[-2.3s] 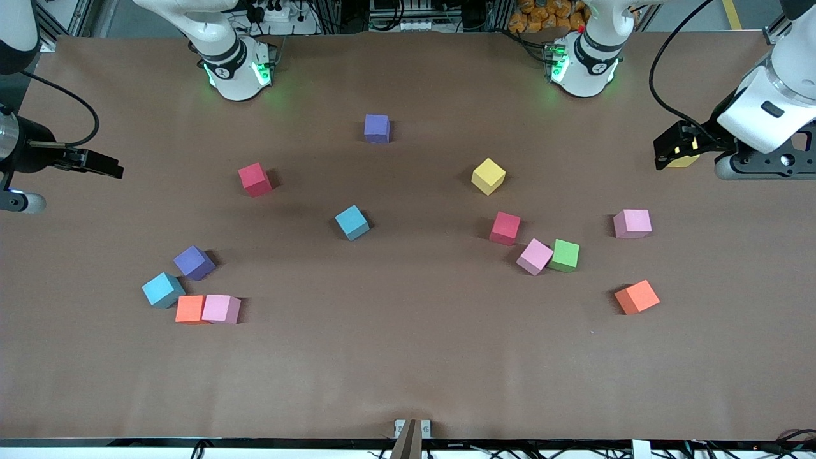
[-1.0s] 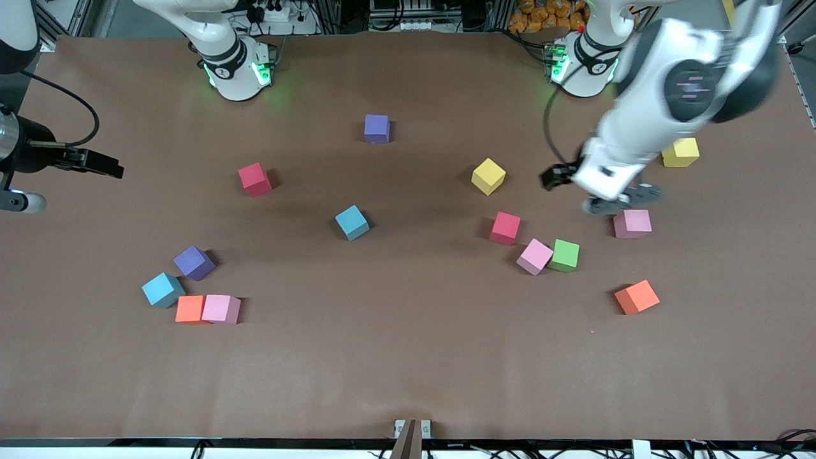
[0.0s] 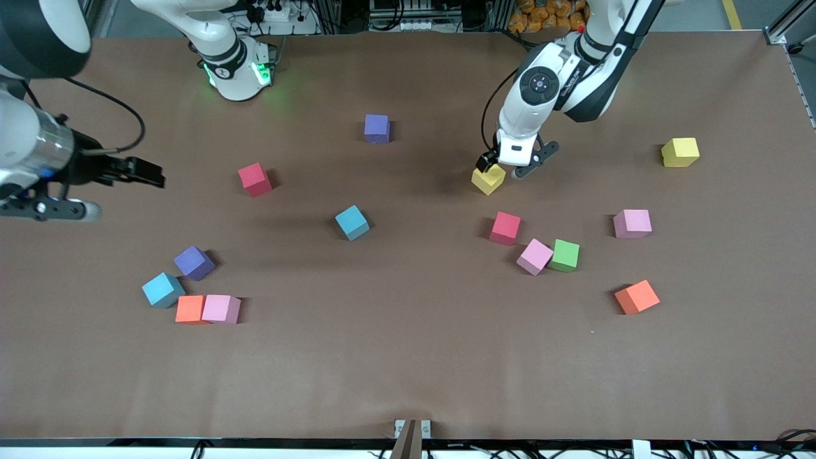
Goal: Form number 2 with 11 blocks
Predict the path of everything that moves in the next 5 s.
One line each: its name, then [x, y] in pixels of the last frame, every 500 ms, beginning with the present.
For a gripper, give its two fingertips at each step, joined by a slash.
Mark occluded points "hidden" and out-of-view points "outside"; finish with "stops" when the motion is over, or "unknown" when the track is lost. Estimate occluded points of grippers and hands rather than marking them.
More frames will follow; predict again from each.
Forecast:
yellow block: [488, 176] [488, 176] [488, 176] [488, 176] [488, 177] [483, 174] [462, 161] [434, 141] [415, 131] [405, 128] [402, 129]
robot's left gripper: [484, 170]/[509, 151] [470, 173]/[492, 154] [471, 176]/[492, 158] [489, 192]/[510, 173] [484, 193]/[505, 173] [481, 189]/[497, 174] [456, 171]/[467, 157] [433, 148]/[439, 132] [411, 135]/[416, 118] [404, 138]/[405, 120] [404, 139]/[405, 121]
robot's right gripper: [117, 182]/[164, 184] [154, 197]/[198, 194] [206, 203]/[246, 195] [231, 194]/[268, 185] [228, 190]/[260, 176] [233, 189]/[263, 176] [237, 191]/[266, 179] [241, 191]/[268, 180] [246, 190]/[265, 183] [247, 193]/[265, 186] [251, 195]/[269, 187]

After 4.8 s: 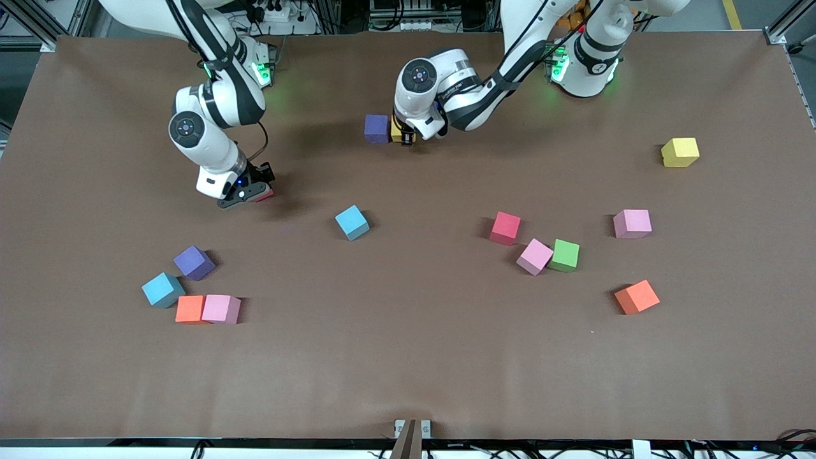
red block: [259, 187] [262, 189] [275, 185] [294, 179] [312, 172] [330, 159] [343, 143] [348, 134] stops
robot's left gripper: [404, 139]/[405, 121] [402, 140]/[403, 122] [399, 141]/[400, 122] [398, 145]/[401, 118] [400, 148]/[404, 120] [410, 151]/[417, 121] [449, 176]/[462, 146] [469, 189]/[492, 164] [481, 200]/[508, 179] [488, 217]/[513, 195] [492, 232]/[516, 207]
robot's right gripper: [250, 194]/[268, 187] [252, 195]/[270, 187] [259, 193]/[277, 185] [292, 183]/[307, 171] [309, 182]/[319, 166] [332, 168]/[337, 151] [348, 153]/[350, 136] [353, 144]/[354, 127] [356, 139]/[358, 122] [359, 139]/[361, 123] [359, 142]/[363, 116]

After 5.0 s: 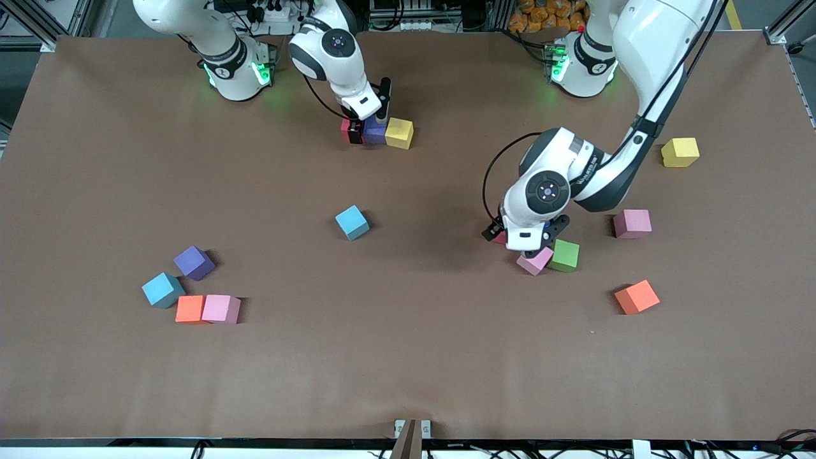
light blue block: [352, 222] [352, 222] [352, 222] [352, 222] [352, 222] [352, 222] [353, 224] [353, 224] [353, 225] [354, 223] [378, 198]
robot's right gripper: [359, 142]/[363, 117] [351, 149]/[354, 122] [331, 158]/[336, 128] [315, 172]/[325, 142] [243, 230]/[268, 201] [255, 237]/[283, 212] [332, 232]/[360, 210] [339, 234]/[366, 214] [337, 232]/[364, 214] [344, 227]/[362, 216] [368, 199]/[388, 192]

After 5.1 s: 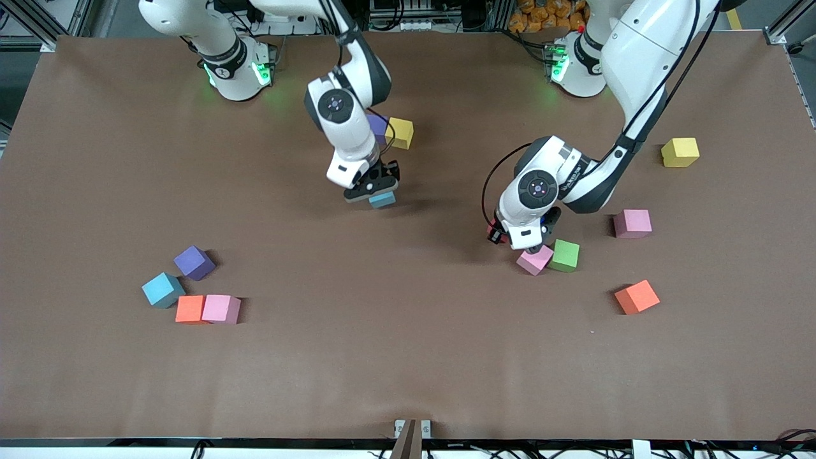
light blue block: [381, 195] [391, 168] [389, 163] [390, 161] [391, 160] [393, 157] [394, 155] [395, 154] [395, 154] [395, 154] hidden
robot's left gripper: [493, 234]/[504, 217] [491, 234]/[504, 221] [493, 236]/[510, 226] [496, 236]/[513, 227] [497, 235]/[514, 226] [497, 234]/[514, 225] [497, 234]/[514, 225] [497, 235]/[515, 225] [489, 236]/[507, 227] [452, 222]/[471, 218] [409, 205]/[429, 208]
robot's right gripper: [370, 194]/[390, 188] [382, 165]/[401, 162] [380, 157]/[399, 156] [380, 160]/[399, 160] [383, 157]/[402, 157] [385, 155]/[403, 155] [384, 154]/[404, 154] [378, 157]/[408, 159] [356, 185]/[389, 185] [283, 234]/[316, 225] [283, 234]/[316, 225]

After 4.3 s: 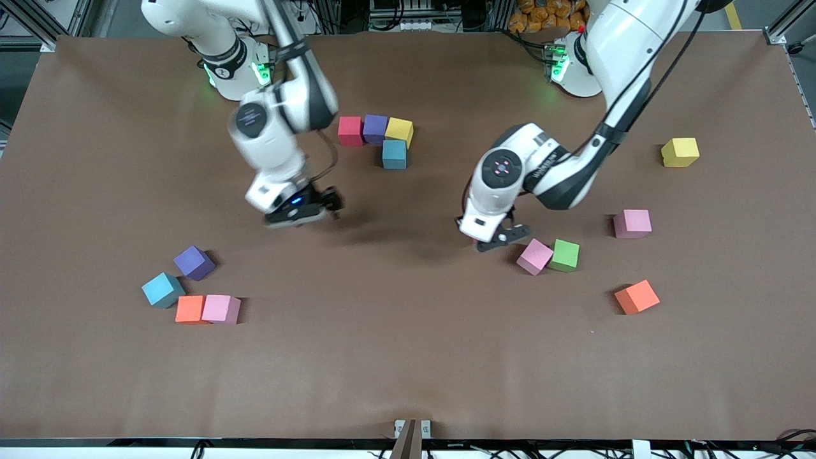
robot's left gripper: [470, 229]/[488, 222] [426, 213]/[446, 214] [392, 191]/[412, 196] [392, 191]/[411, 195] [381, 188]/[400, 189] [380, 186]/[399, 187] [381, 185]/[400, 186] [382, 184]/[400, 184] [382, 182]/[400, 183] [381, 178]/[399, 178] [381, 175]/[399, 176]
robot's right gripper: [300, 224]/[334, 218] [283, 234]/[316, 225] [283, 234]/[316, 225] [268, 243]/[302, 229] [267, 244]/[300, 229] [267, 244]/[300, 229] [265, 247]/[297, 229] stops

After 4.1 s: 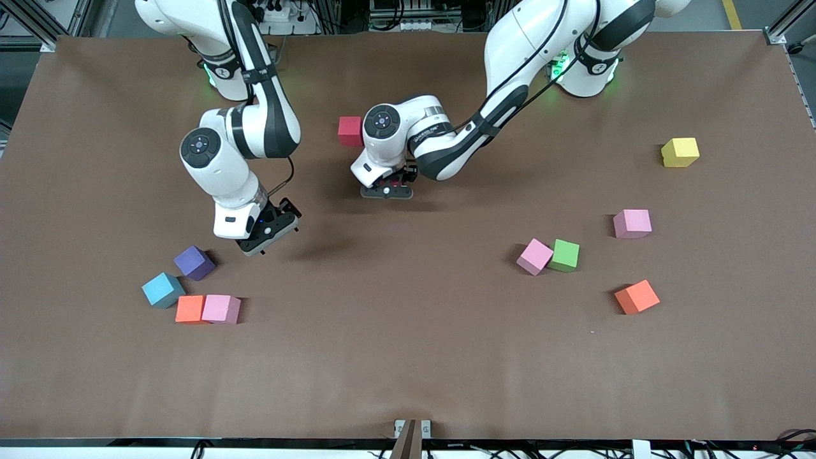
robot's left gripper: [382, 181]/[400, 182] [381, 177]/[399, 177] [381, 175]/[399, 176] [381, 174]/[399, 175] [381, 174]/[399, 175] [383, 173]/[401, 174] [382, 173]/[409, 173] [380, 174]/[410, 173] [375, 175]/[406, 175] [383, 178]/[416, 176] [399, 191]/[435, 185]
robot's right gripper: [264, 250]/[295, 229] [264, 251]/[294, 230] [264, 251]/[294, 230] [262, 254]/[291, 230] [262, 255]/[290, 231] [262, 255]/[290, 231] [261, 257]/[288, 231] [261, 258]/[287, 232] [255, 266]/[279, 238] [255, 266]/[279, 238] [241, 281]/[264, 250]

